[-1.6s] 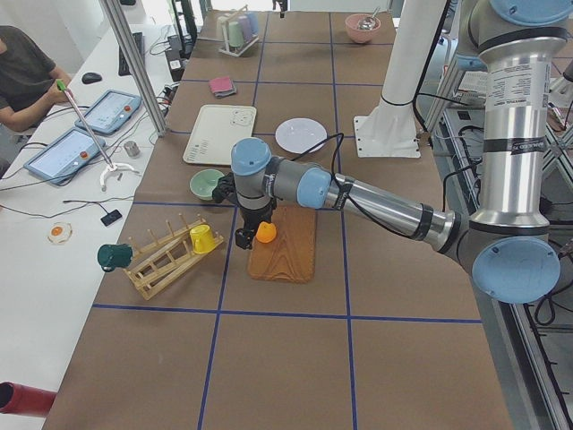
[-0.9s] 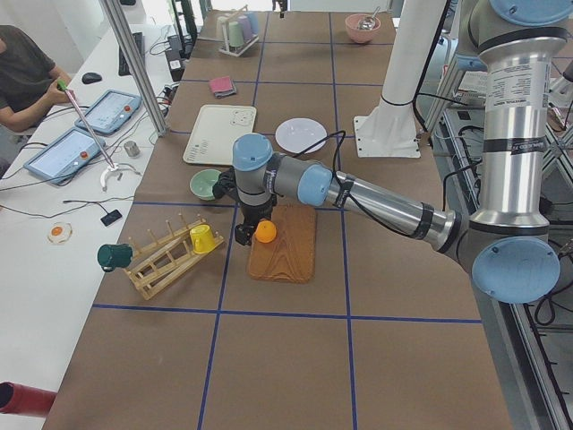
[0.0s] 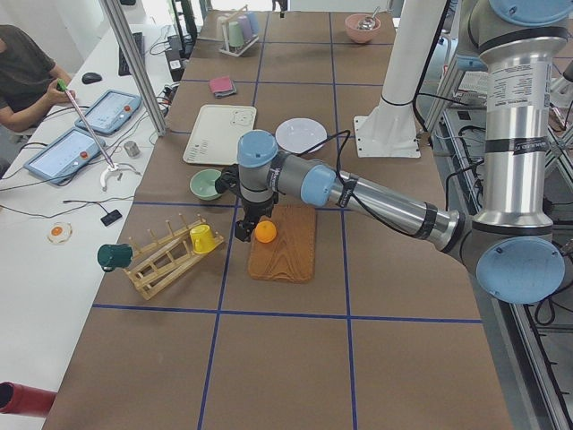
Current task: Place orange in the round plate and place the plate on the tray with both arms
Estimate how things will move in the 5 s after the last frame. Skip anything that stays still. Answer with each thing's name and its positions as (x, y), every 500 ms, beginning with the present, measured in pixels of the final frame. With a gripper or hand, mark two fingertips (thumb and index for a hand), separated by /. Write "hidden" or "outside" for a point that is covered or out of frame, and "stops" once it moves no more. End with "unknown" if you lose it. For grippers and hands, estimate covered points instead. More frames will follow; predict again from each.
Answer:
orange: (266, 232) (266, 232) (266, 232) (266, 232) (266, 232) (266, 232) (266, 232) (266, 232) (266, 225) (266, 213) (267, 201)
human hand on the right: (69, 89)/(75, 95) (77, 86)/(85, 89) (85, 84)/(94, 84) (91, 82)/(102, 79) stops
robot's left gripper: (248, 239)/(267, 218) (248, 238)/(267, 216) (248, 229)/(267, 208) (254, 210)/(271, 194) (250, 222)/(267, 207) (249, 230)/(267, 215) (254, 232)/(271, 217) (255, 236)/(272, 221) (257, 238)/(273, 223) (259, 240)/(275, 225) (262, 221)/(274, 207)

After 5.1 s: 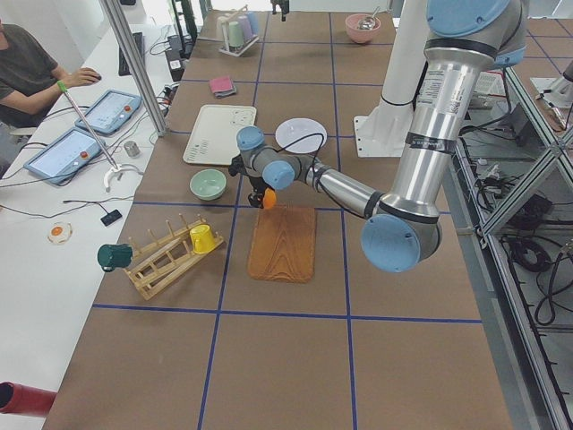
orange: (267, 199) (282, 169) (298, 138) (302, 132) (303, 135) stops
human hand on the right: (91, 82)/(102, 79) (91, 82)/(102, 78) (91, 82)/(101, 77) (85, 84)/(94, 82) (77, 87)/(84, 89) (70, 90)/(76, 95) stops
robot's left gripper: (262, 209)/(272, 195) (281, 151)/(285, 136) (297, 136)/(302, 124) (302, 140)/(307, 128) (301, 141)/(307, 130) (300, 139)/(306, 125) (292, 145)/(300, 129) (268, 174)/(281, 158) (253, 198)/(268, 182) stops
robot's right gripper: (283, 22)/(274, 15) (283, 22)/(274, 15) (283, 22)/(274, 16) (283, 22)/(274, 16) (283, 23)/(275, 16) (283, 23)/(274, 17) (281, 30)/(272, 24) (289, 61)/(281, 55) (296, 104)/(291, 97) (290, 114)/(289, 113) (287, 110)/(289, 113)

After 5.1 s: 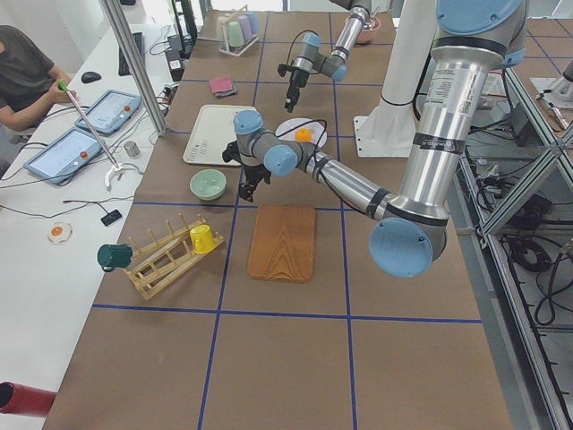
orange: (304, 137) (304, 137) (304, 137) (304, 137) (304, 137) (304, 137) (292, 133) (280, 129) (245, 124) (214, 122) (207, 129)
round white plate: (301, 135) (301, 135) (301, 135) (301, 135) (301, 134) (301, 134) (294, 128) (287, 122) (252, 119) (221, 119) (214, 127)
robot's right gripper: (286, 109)/(289, 112) (289, 106)/(292, 113) (292, 105)/(296, 113) (296, 109)/(300, 117) (297, 116)/(299, 121) (297, 119)/(299, 122) (297, 119)/(297, 119) (287, 110)/(287, 110) (263, 104)/(263, 104) (232, 106)/(232, 107) (227, 114)/(228, 115)

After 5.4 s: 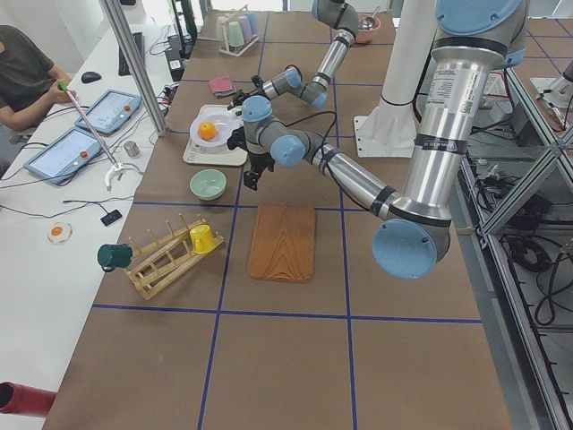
robot's left gripper: (255, 189)/(270, 172) (255, 188)/(270, 171) (254, 189)/(269, 172) (245, 198)/(262, 182) (239, 215)/(259, 199) (236, 233)/(258, 216) (237, 242)/(260, 224) (241, 242)/(262, 224) (247, 237)/(268, 218) stops
robot's right gripper: (228, 110)/(232, 116) (241, 91)/(250, 105) (261, 88)/(267, 97) (267, 75)/(266, 75) (272, 56)/(265, 50) (280, 25)/(270, 18) (289, 13)/(279, 7) (289, 13)/(279, 7) (289, 14)/(279, 8) (286, 15)/(277, 9) (284, 16)/(278, 10)

